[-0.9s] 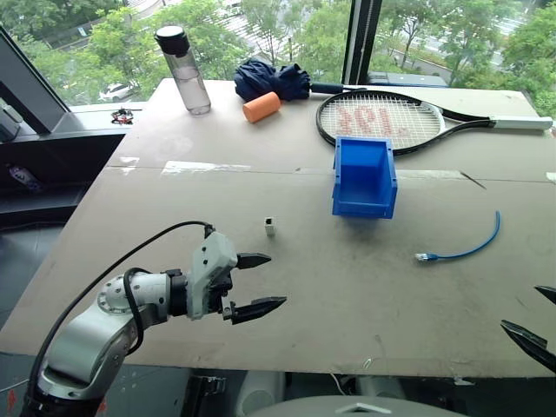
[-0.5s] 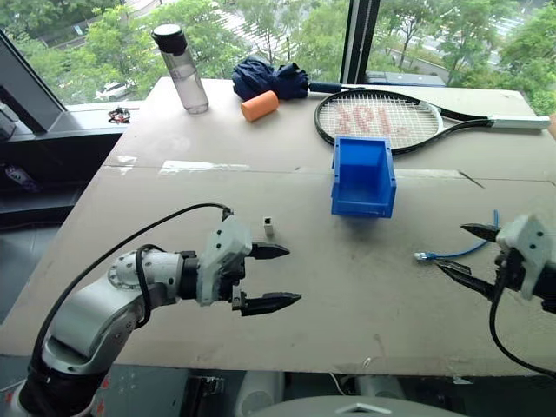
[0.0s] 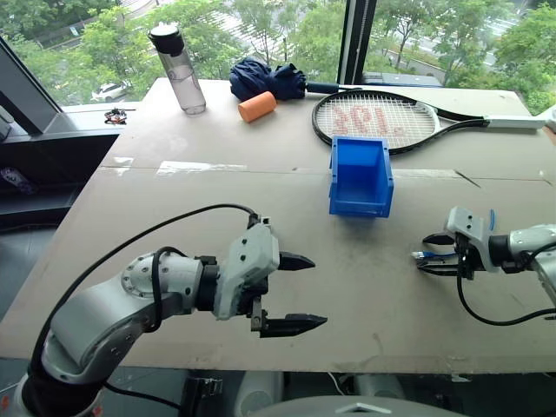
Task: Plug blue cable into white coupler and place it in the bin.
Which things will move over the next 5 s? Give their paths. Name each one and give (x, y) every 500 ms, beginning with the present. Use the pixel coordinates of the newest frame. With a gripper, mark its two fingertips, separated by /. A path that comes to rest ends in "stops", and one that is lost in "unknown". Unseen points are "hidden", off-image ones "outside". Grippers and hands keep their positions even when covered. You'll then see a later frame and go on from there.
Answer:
blue network cable: (467, 249) (429, 252) (411, 252) (394, 253) (386, 246) (403, 215) (418, 192) (418, 198) (430, 197) stops
left gripper: (315, 265)/(328, 320) (279, 277)/(290, 328) (298, 262)/(308, 304) (317, 247)/(326, 280) (332, 239)/(336, 256) (347, 226)/(350, 235) (361, 217)/(363, 221) (362, 221)/(365, 224) (328, 208)/(339, 227) (280, 211)/(296, 235) (266, 212)/(280, 239)
right gripper: (422, 241)/(417, 267) (382, 254)/(381, 263) (398, 262)/(388, 280) (413, 270)/(395, 297) (418, 267)/(396, 297) (392, 239)/(371, 262) (369, 211)/(351, 228) (367, 206)/(361, 212) (369, 208)/(364, 215) (365, 209)/(360, 215) (365, 210)/(359, 216)

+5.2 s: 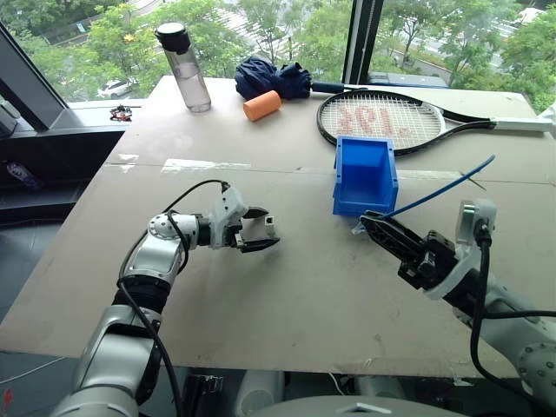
blue network cable: (427, 198) (422, 196) (388, 190) (357, 193) (350, 190) (342, 187) (329, 189) (323, 191) (338, 195) (388, 152) (418, 101)
white coupler: (269, 227) (276, 229) (305, 248) (321, 253) (321, 253) (321, 254) (320, 254) (320, 256) (324, 257) (344, 217) (364, 166)
left gripper: (268, 212)/(281, 239) (287, 223)/(290, 237) (317, 249)/(317, 260) (330, 255)/(332, 265) (330, 255)/(332, 265) (330, 255)/(332, 266) (330, 256)/(332, 266) (330, 257)/(332, 267) (330, 257)/(333, 272) (316, 239)/(325, 269) (296, 218)/(314, 246)
right gripper: (366, 211)/(360, 217) (360, 216)/(355, 221) (336, 227)/(332, 235) (326, 241)/(323, 250) (323, 239)/(320, 248) (321, 237)/(317, 247) (314, 239)/(311, 249) (315, 242)/(312, 251) (323, 244)/(320, 253) (349, 200)/(346, 207) (392, 137)/(380, 145)

